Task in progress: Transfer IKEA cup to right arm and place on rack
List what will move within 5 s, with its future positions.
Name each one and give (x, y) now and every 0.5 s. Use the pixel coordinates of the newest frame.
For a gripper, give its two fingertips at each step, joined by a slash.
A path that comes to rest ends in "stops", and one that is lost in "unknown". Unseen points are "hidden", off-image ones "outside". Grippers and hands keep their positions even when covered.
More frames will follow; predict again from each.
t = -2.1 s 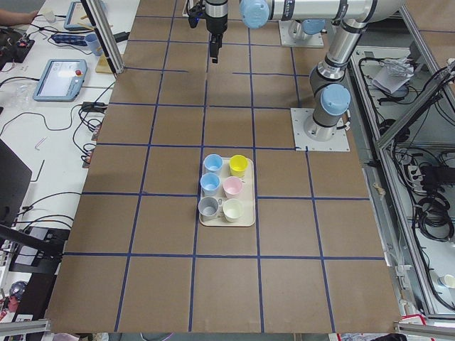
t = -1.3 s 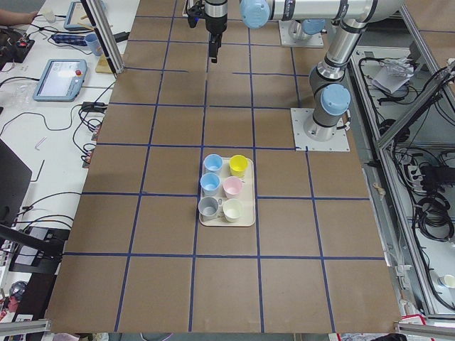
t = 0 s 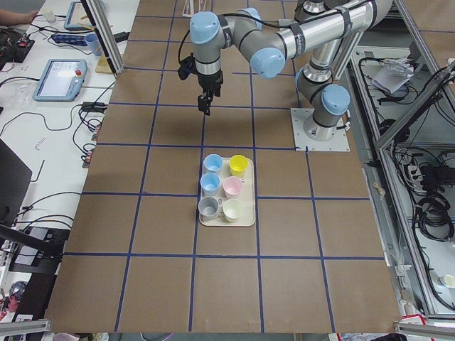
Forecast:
light blue cup: (213, 165) (213, 165) (213, 165) (213, 165) (213, 165) (213, 165) (213, 165) (212, 161) (209, 140) (204, 102) (200, 55)
robot gripper: (206, 115)/(209, 111) (200, 137)/(206, 131) (193, 159)/(203, 151) (192, 168)/(205, 158) (193, 173)/(208, 161) (193, 177)/(211, 164) (199, 173)/(210, 167) (199, 169)/(209, 164) (197, 148)/(205, 143) (194, 109)/(201, 105) (191, 61)/(198, 58)

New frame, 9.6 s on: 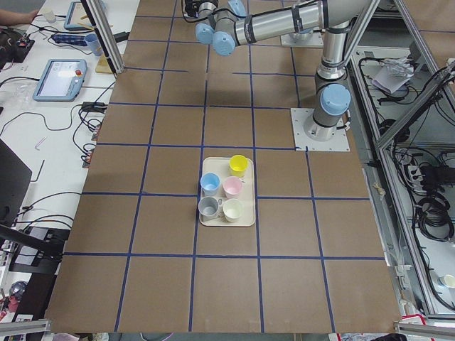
robot gripper: outside outside outside outside outside outside (205, 55)/(205, 50) (208, 59)/(208, 54) (212, 64)/(212, 59) stops

